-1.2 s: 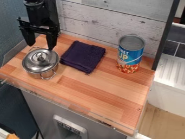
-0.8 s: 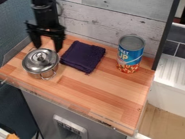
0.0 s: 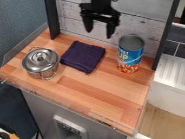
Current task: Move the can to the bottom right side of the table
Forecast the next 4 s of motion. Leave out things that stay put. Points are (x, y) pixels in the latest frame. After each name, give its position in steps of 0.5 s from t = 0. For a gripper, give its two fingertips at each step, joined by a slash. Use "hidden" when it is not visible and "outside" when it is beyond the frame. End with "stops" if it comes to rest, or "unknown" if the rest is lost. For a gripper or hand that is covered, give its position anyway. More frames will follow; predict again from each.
blue alphabet soup can: (130, 54) (130, 54) (130, 54) (130, 54) (130, 54) (124, 63) (114, 76) (108, 83) (103, 87)
black robot gripper: (89, 32)/(109, 39) (108, 34)/(129, 40) (119, 35)/(140, 41) (121, 34)/(143, 39) (124, 34)/(145, 39) (118, 48)/(139, 53) (109, 60)/(130, 66) (104, 60)/(127, 66) (104, 53)/(126, 58)

